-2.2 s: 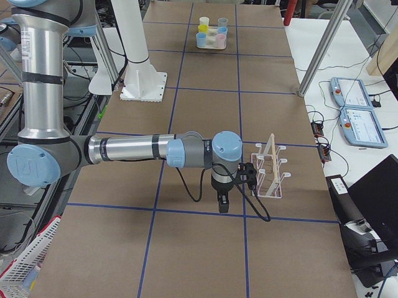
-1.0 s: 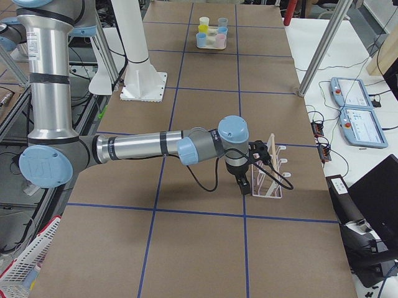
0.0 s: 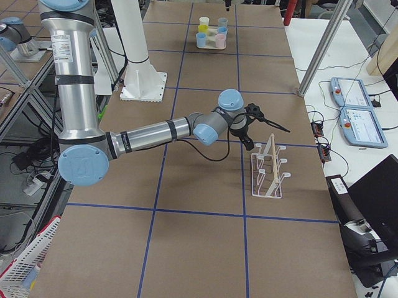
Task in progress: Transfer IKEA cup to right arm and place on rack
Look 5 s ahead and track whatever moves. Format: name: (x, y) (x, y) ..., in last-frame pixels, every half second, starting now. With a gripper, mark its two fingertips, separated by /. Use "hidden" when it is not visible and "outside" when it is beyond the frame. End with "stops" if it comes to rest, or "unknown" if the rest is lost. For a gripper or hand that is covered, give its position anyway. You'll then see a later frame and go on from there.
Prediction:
grey cup: (223, 24) (223, 24) (223, 24) (223, 24) (224, 24) (231, 19) (243, 10) (246, 11) (248, 14) (247, 17) (244, 21)
robot's left gripper: (230, 6)/(228, 11) (226, 14)/(226, 18) (225, 18)/(225, 20) (224, 20)/(224, 20) (225, 19)/(225, 19) (229, 14)/(229, 14) (242, 4)/(242, 4) outside (250, 5)/(250, 5) (246, 12)/(247, 12) (242, 17)/(243, 17)
robot's right gripper: (237, 135)/(248, 148) (236, 124)/(247, 137) (234, 123)/(246, 135) (234, 123)/(245, 135) (236, 117)/(248, 128) (239, 108)/(252, 118) (242, 86)/(256, 95) (243, 73)/(257, 79) (239, 64)/(253, 68) (231, 53)/(244, 56) (227, 43)/(240, 46)

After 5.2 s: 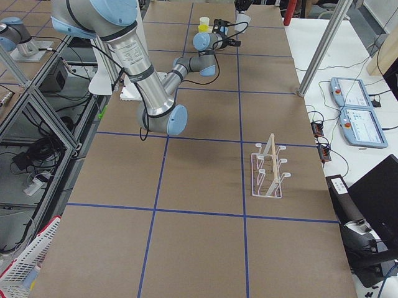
grey cup: (242, 23) (240, 25) (237, 27) (236, 27) stops
robot's left gripper: (240, 19)/(241, 19) (238, 22)/(238, 22) (235, 24)/(236, 24) (234, 25)/(234, 25) stops

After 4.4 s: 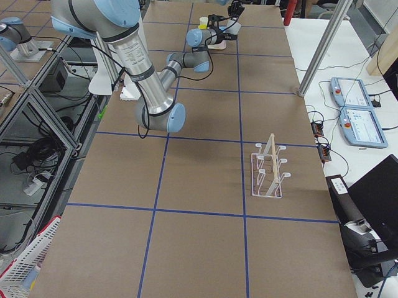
grey cup: (234, 28) (234, 29) (233, 30) (233, 30) (240, 36) (248, 42) (254, 57) (258, 82) (259, 105) (259, 126) (259, 137)
robot's left gripper: (232, 26)/(232, 26) (232, 26)/(232, 26) (232, 26)/(232, 26) (229, 25)/(236, 25) (232, 21)/(240, 20) (243, 21)/(250, 20) (248, 18)/(252, 18) (248, 14)/(251, 15) stops
robot's right gripper: (226, 35)/(236, 36) (227, 36)/(236, 38) (227, 36)/(236, 38) (227, 37)/(236, 39) (230, 42)/(238, 44) (239, 49)/(247, 50) (247, 66)/(257, 65) (254, 91)/(265, 86) (256, 117)/(268, 107) (260, 132)/(270, 121) (259, 145)/(268, 136)

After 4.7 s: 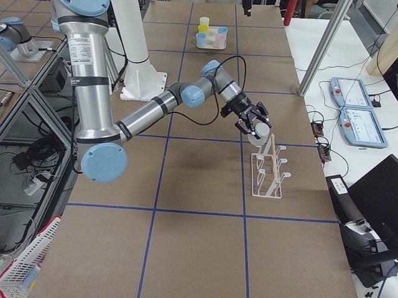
grey cup: (259, 134) (259, 140) (259, 145) (259, 151) (260, 151) (261, 152) (262, 155) (263, 157) (262, 159) (261, 160) (259, 161)
robot's right gripper: (260, 138)/(270, 128) (259, 148)/(268, 140) (260, 152)/(268, 144) (261, 153)/(269, 145) (262, 154)/(270, 145) (263, 155)/(271, 147) (265, 162)/(272, 153) (266, 162)/(273, 153) (266, 161)/(273, 152) (265, 160)/(273, 150) (266, 153)/(275, 141)

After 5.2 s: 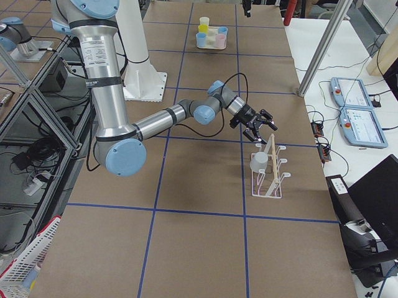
light blue cup: (222, 32) (222, 32) (222, 32) hidden hidden hidden hidden hidden hidden (248, 12) (251, 9)
robot's left gripper: (247, 15)/(249, 17) (244, 9)/(242, 12) (237, 7)/(235, 12) (232, 7)/(229, 13) (227, 18)/(225, 24) (226, 22)/(225, 28) (223, 30)/(223, 31) (224, 27)/(224, 27) (234, 16)/(234, 16) (246, 9)/(246, 9) (249, 5)/(250, 5)
robot's right gripper: (266, 144)/(276, 131) (259, 133)/(272, 120) (249, 113)/(264, 109) (244, 89)/(255, 96) (240, 77)/(249, 85) (238, 76)/(247, 84) (238, 76)/(247, 84) (237, 76)/(246, 84) (238, 72)/(248, 81) (241, 67)/(252, 75) (242, 51)/(255, 56)

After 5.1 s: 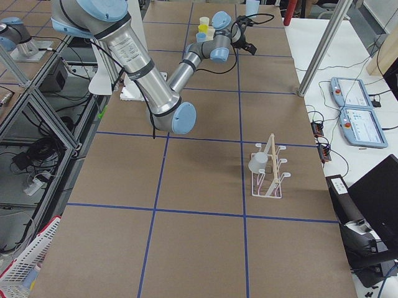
light blue cup: (252, 8) (249, 11) (245, 16) (242, 19) (240, 22) (238, 24) (238, 25) (238, 25) (238, 25) (238, 26) (238, 30)
robot's left gripper: (249, 6)/(250, 6) (247, 8)/(247, 8) (241, 14)/(241, 14) (239, 17)/(239, 17) (237, 19)/(237, 19) (236, 22)/(236, 22) stops
robot's right gripper: (241, 48)/(253, 54) (235, 42)/(248, 46) (232, 35)/(245, 40) (230, 33)/(243, 37) (230, 32)/(243, 35) (230, 31)/(243, 34) (231, 31)/(243, 33) stops

